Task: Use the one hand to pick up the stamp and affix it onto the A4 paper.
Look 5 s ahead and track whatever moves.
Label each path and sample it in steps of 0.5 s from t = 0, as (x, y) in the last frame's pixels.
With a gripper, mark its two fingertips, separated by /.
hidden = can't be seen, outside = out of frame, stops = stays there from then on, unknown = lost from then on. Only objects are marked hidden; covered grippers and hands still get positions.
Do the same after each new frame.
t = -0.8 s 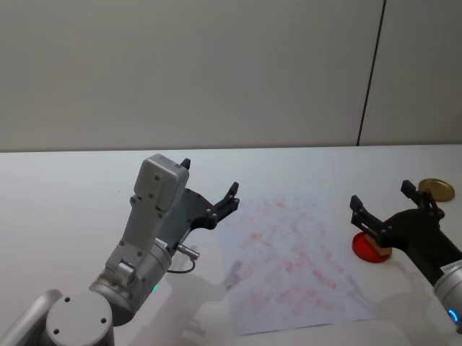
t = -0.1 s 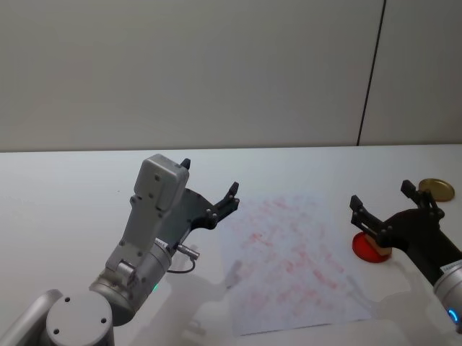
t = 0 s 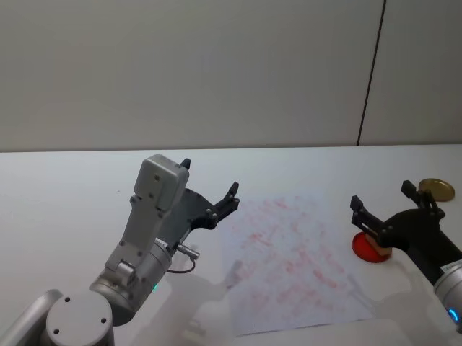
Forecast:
wooden block stamp: (381, 240) (381, 240) (381, 240) (381, 240) (381, 240) (381, 238) (366, 240) (346, 243) (327, 247) (324, 254) (324, 262)
robot's right gripper: (355, 203)/(402, 188) (359, 216)/(403, 201) (363, 230)/(406, 215) (366, 242)/(408, 229) (372, 245)/(400, 238) (378, 242)/(388, 239) (372, 232)/(381, 229) (344, 228)/(353, 224) (326, 251)/(334, 247) (322, 267)/(330, 262) (323, 272)/(331, 267)

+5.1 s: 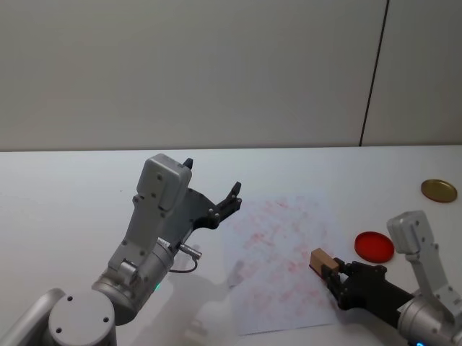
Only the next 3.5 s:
wooden block stamp: (324, 264) (326, 258) (336, 213) (367, 202) (373, 216) (375, 228) (378, 237) (379, 240)
robot's right gripper: (323, 272)/(331, 267) (324, 264)/(333, 259) (335, 221)/(344, 217) (365, 210)/(375, 206) (377, 225)/(387, 221) (374, 235)/(383, 232) (373, 242)/(383, 238) (363, 245)/(390, 235)

